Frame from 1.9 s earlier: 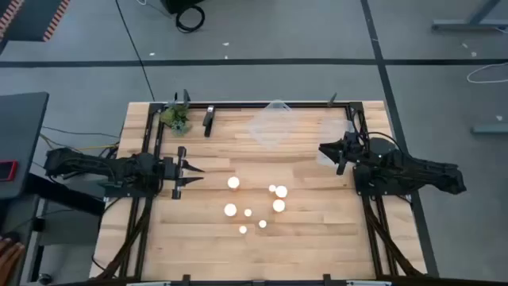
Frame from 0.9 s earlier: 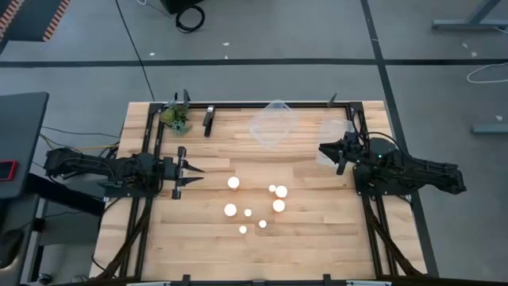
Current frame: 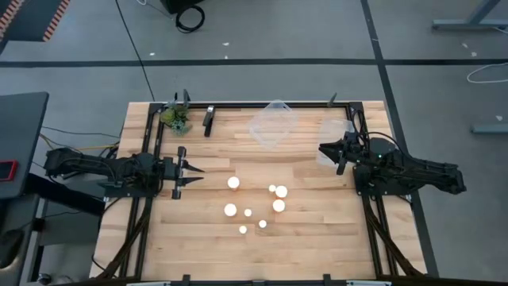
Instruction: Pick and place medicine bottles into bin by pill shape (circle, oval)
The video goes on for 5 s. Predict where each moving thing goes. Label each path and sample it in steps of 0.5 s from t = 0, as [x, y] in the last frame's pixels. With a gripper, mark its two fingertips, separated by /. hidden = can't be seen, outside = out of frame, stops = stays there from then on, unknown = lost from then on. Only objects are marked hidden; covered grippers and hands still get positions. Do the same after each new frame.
right gripper: [319, 145]/[318, 149] [319, 145]/[318, 149] [319, 145]/[318, 149] [319, 145]/[318, 149] [320, 141]/[319, 145] [317, 157]/[317, 162] [309, 162]/[308, 166] [303, 171]/[302, 175] [295, 174]/[294, 180] [288, 175]/[287, 184] [282, 176]/[282, 188]

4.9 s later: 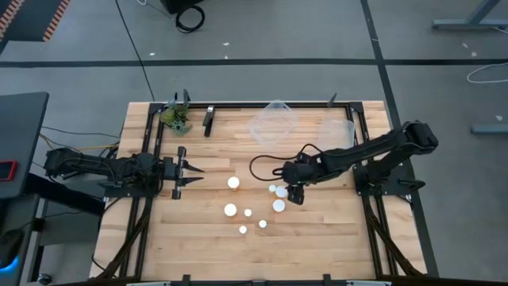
large orange pill bottle with white cap: [281, 193] [281, 193] [281, 193] hidden hidden hidden hidden hidden hidden hidden [333, 124]
right gripper: [282, 175]/[282, 187] [281, 180]/[281, 193] [280, 184]/[280, 198] [280, 185]/[280, 197] [280, 186]/[280, 197] [281, 183]/[281, 193] [289, 172]/[290, 183] [301, 154]/[304, 164] [314, 133]/[319, 141] [324, 116]/[331, 124] [329, 119]/[337, 126]

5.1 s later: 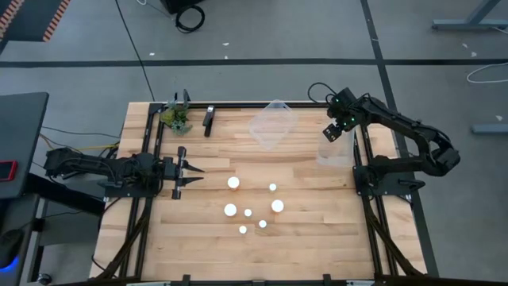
right gripper: [329, 120]/[337, 127] [329, 121]/[337, 128] [325, 126]/[333, 133] [323, 126]/[334, 134] [318, 126]/[329, 136] [314, 127]/[324, 139] [306, 136]/[314, 150] [290, 163]/[294, 178] [280, 187]/[282, 203] [276, 198]/[278, 214] [275, 201]/[277, 214]

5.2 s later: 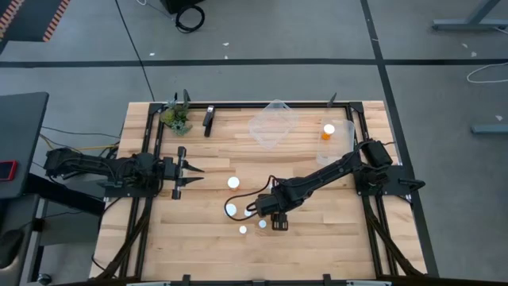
right gripper: [275, 202]/[277, 213] [276, 202]/[278, 212] [281, 191]/[282, 202] [294, 168]/[297, 178] [310, 151]/[314, 160] [325, 136]/[331, 144] [330, 132]/[337, 140] [333, 130]/[341, 137] [333, 134]/[342, 141] stops

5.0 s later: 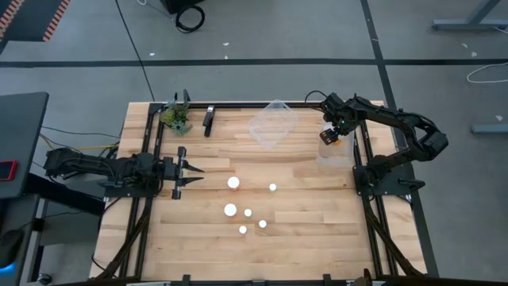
right gripper: [333, 133]/[343, 142] [330, 131]/[341, 141] [328, 128]/[339, 139] [319, 132]/[329, 144] [306, 140]/[315, 153] [291, 156]/[296, 171] [284, 170]/[286, 186] [281, 177]/[283, 193] [275, 181]/[277, 195] [272, 183]/[273, 194] [272, 185]/[273, 193]

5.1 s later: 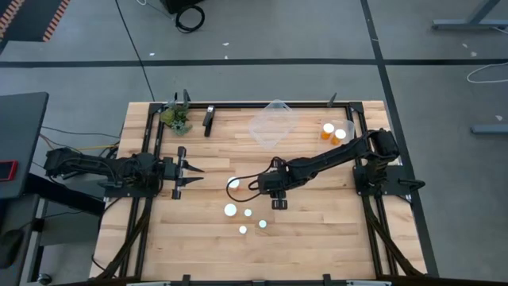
right gripper: [272, 185]/[273, 192] [275, 175]/[275, 182] [278, 146]/[278, 153] [282, 122]/[281, 129] [279, 113]/[277, 119] [276, 107]/[273, 113] [278, 104]/[273, 112] [279, 101]/[274, 110] [276, 111]/[271, 122] [266, 141]/[264, 152] [259, 164]/[259, 176]

